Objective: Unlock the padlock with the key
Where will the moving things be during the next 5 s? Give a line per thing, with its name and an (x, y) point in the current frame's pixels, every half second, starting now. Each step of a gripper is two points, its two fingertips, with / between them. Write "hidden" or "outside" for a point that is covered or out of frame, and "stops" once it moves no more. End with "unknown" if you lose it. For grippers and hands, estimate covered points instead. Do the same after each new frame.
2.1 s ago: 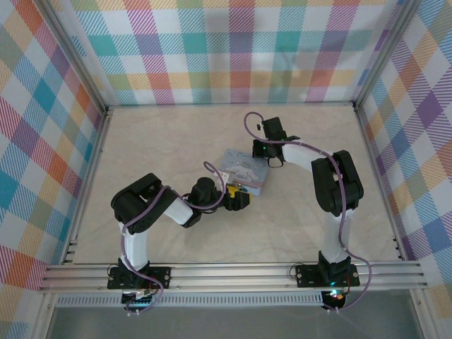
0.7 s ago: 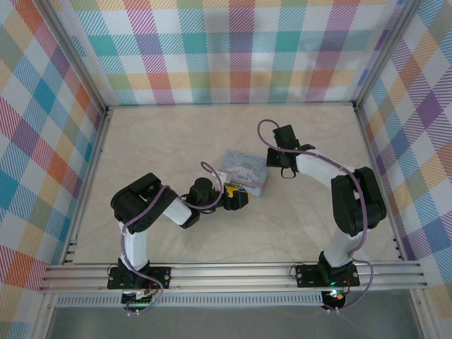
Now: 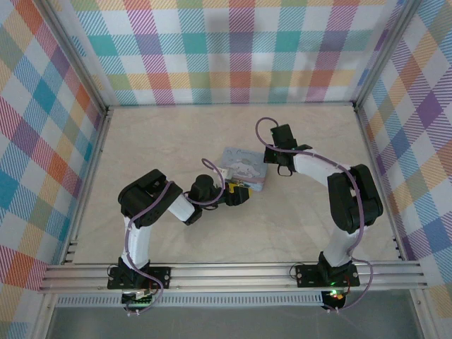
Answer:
light blue cartoon tin box: (244, 169) (241, 170) (236, 171) (232, 171) (228, 171) (225, 170) (222, 170) stops
small blue padlock: (239, 186) (238, 187) (234, 188) (230, 188) (227, 187) (223, 187) (221, 187) (221, 187) (222, 187) (224, 186) (227, 184)
robot's left gripper: (243, 188)/(252, 191) (241, 190)/(250, 193) (238, 191)/(247, 194) (232, 193)/(241, 195) (233, 191)/(242, 193) (232, 190)/(241, 192) (222, 190)/(231, 190) (221, 190)/(226, 190) (222, 190)/(224, 190) (225, 190)/(226, 190) (228, 187)/(230, 187)
robot's right gripper: (271, 154)/(272, 154) (268, 153)/(268, 153) (260, 151)/(260, 151) (254, 153)/(254, 153) (252, 152)/(252, 152) (250, 152)/(251, 152) (249, 153)/(249, 153) (249, 153)/(249, 153) (249, 153)/(249, 153) (244, 148)/(244, 148) (254, 151)/(255, 151)

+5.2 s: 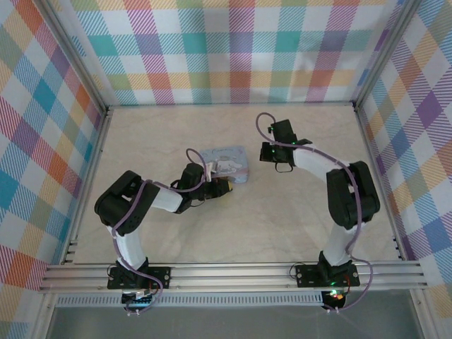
small silver key: hidden hidden hidden hidden (261, 181) (258, 184) (254, 186) (250, 188) (245, 188) (240, 187) (235, 186)
robot's left gripper: (229, 187)/(230, 186) (229, 188)/(230, 188) (229, 188)/(230, 188) (229, 183)/(230, 183) (229, 182)/(230, 181) (230, 178)/(231, 177) (230, 176)/(231, 175) stops
robot's right gripper: (264, 154)/(264, 154) (269, 166)/(269, 166) (267, 166)/(267, 166) (264, 173)/(264, 173) (264, 176)/(264, 176) (264, 169)/(264, 169) (264, 172)/(264, 172) (251, 185)/(251, 185) (238, 189)/(238, 190) (237, 185)/(238, 185) (237, 183)/(237, 183)

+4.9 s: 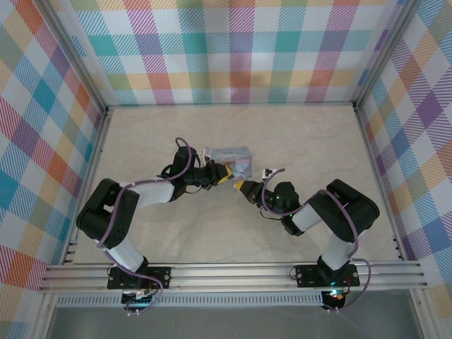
small silver key: (235, 186) (234, 184) (233, 183) (233, 181) (232, 178) (231, 177) stops
robot's right gripper: (237, 184)/(237, 184) (237, 182)/(237, 182) (236, 181)/(236, 181) (236, 179)/(236, 179) (234, 178)/(234, 178) (233, 178)/(233, 178) (234, 177)/(234, 177) (234, 177)/(234, 177) (232, 174)/(232, 175) stops

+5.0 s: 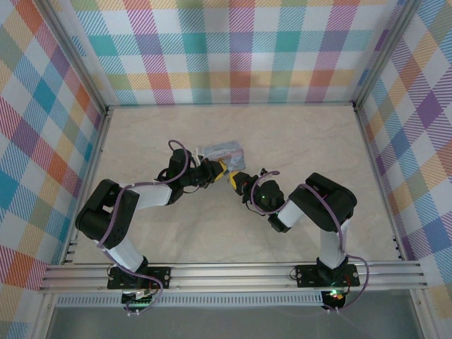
light blue cartoon tin box: (222, 157) (225, 163) (227, 165) (228, 167) (229, 168) (229, 168) (229, 169) (229, 169) (230, 172) (230, 174) (230, 176)
small blue padlock: (226, 172) (229, 178) (230, 180) (230, 182) (231, 183) hidden hidden hidden hidden hidden hidden
robot's left gripper: (226, 170)/(227, 170) (228, 176)/(228, 175) (228, 179)/(228, 178) (230, 181)/(231, 181) (231, 181)/(231, 180) (231, 181)/(231, 180) (231, 181)/(231, 180) (230, 182)/(231, 181) (223, 190)/(229, 185) (208, 187)/(215, 182) (199, 182)/(208, 176)
robot's right gripper: (231, 174)/(231, 174) (241, 184)/(241, 188) (247, 187)/(251, 192) (246, 193)/(256, 194) (234, 194)/(244, 191) (227, 191)/(237, 187) (229, 190)/(235, 186) (232, 189)/(232, 189) (232, 201)/(232, 201) (228, 205)/(228, 205) (229, 207)/(229, 207)

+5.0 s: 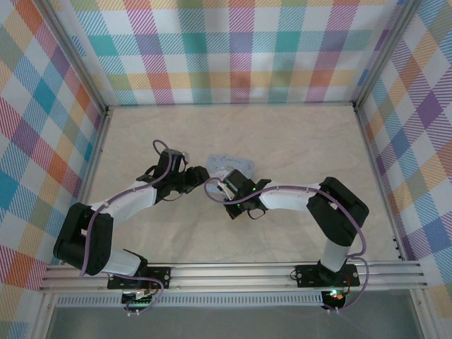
robot's left gripper: (200, 182)/(208, 176) (202, 175)/(209, 171) (203, 173)/(210, 169) (204, 173)/(210, 169) (205, 173)/(211, 169) (204, 173)/(211, 169) (190, 172)/(204, 163) (187, 181)/(205, 171) (191, 183)/(209, 175) stops
robot's right gripper: (229, 207)/(229, 207) (229, 206)/(229, 206) (231, 205)/(231, 205) (231, 203)/(231, 203) (231, 203)/(231, 203) (225, 199)/(225, 199) (225, 195)/(225, 195) (233, 185)/(233, 185) (270, 170)/(271, 170) (289, 176)/(290, 176) (287, 173)/(287, 173)

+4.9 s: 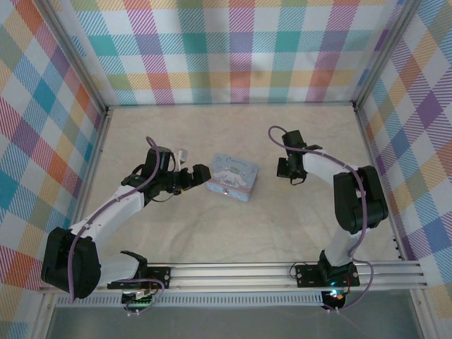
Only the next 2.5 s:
robot's left gripper: (193, 184)/(210, 176) (192, 184)/(210, 176) (181, 178)/(200, 170) (145, 164)/(172, 159) (134, 171)/(159, 166) (139, 172)/(163, 168)
robot's right gripper: (287, 173)/(287, 173) (284, 169)/(290, 170) (282, 160)/(306, 164) (301, 163)/(327, 166) (304, 167)/(330, 169) (302, 163)/(326, 164)

